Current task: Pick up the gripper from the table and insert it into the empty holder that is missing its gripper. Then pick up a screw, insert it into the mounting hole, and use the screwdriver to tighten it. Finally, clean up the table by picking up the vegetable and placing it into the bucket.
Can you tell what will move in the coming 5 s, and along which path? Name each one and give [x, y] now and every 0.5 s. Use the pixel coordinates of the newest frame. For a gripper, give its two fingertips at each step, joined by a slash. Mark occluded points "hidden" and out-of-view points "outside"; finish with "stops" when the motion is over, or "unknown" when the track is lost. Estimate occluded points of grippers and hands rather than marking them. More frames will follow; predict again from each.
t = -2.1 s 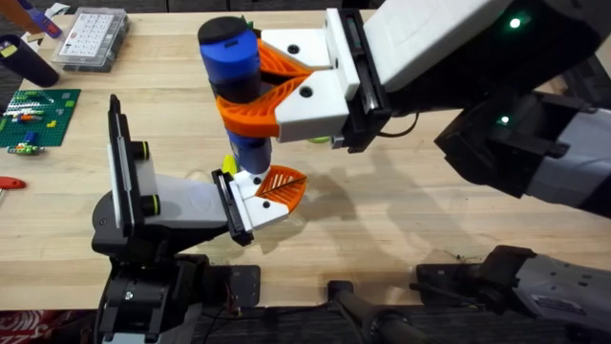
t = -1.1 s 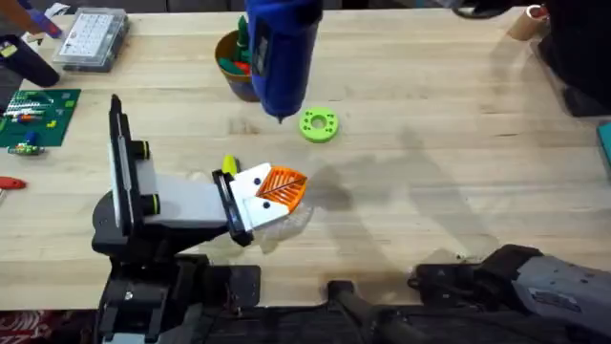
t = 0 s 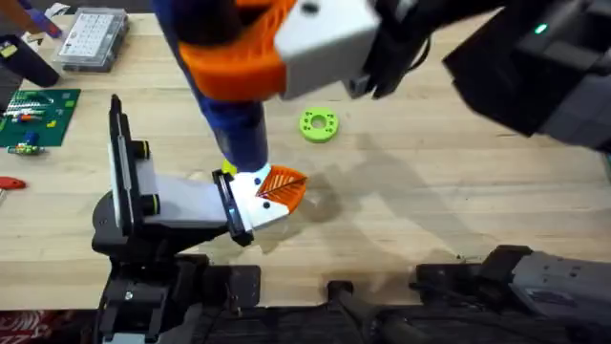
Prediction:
blue electric screwdriver: [221, 53] [226, 84] [225, 91] [223, 93] [219, 97] [222, 94] [228, 94] [230, 97] stops
robot's right gripper: [175, 41]/[175, 39] [189, 82]/[189, 81] [195, 90]/[194, 89] [198, 96]/[198, 95] [189, 96]/[188, 95] [191, 92]/[190, 91] [200, 89]/[199, 88] [199, 93]/[199, 92] [199, 94]/[199, 93] [203, 103]/[203, 102] [200, 94]/[200, 93]

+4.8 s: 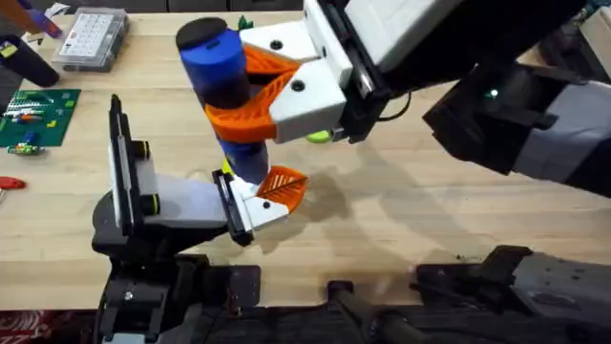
blue electric screwdriver: [230, 99] [230, 99] [230, 100] [229, 101] [229, 101] [256, 80] [283, 59] [330, 50] [389, 72] [401, 96] [402, 106]
robot's right gripper: [201, 96]/[201, 95] [202, 97]/[201, 96] [201, 97]/[201, 96] [201, 98]/[201, 97] [200, 97]/[200, 96] outside outside [303, 30]/[303, 29] [369, 63]/[369, 62] [374, 99]/[374, 99] [379, 102]/[379, 102]

